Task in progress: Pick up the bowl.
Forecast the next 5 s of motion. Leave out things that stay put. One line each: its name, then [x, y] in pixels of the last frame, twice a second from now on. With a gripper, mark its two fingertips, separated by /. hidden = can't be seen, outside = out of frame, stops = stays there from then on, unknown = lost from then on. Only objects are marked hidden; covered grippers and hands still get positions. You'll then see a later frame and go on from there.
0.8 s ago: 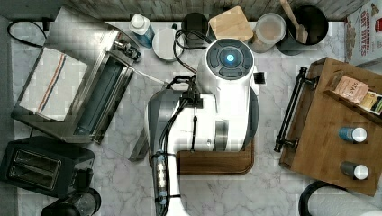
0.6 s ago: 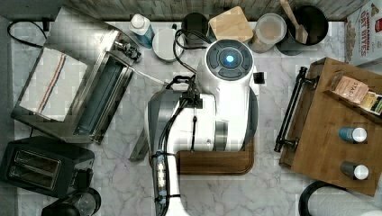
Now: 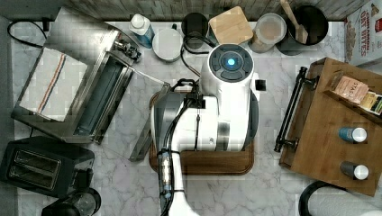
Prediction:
gripper: [214, 107]/[210, 103] [237, 121]/[231, 110] [267, 136]/[256, 111] [263, 139]/[249, 117] [254, 133]/[240, 113] [251, 138]/[238, 118] [251, 138]/[238, 117] [246, 135]/[237, 120] [246, 126]/[243, 121] stops

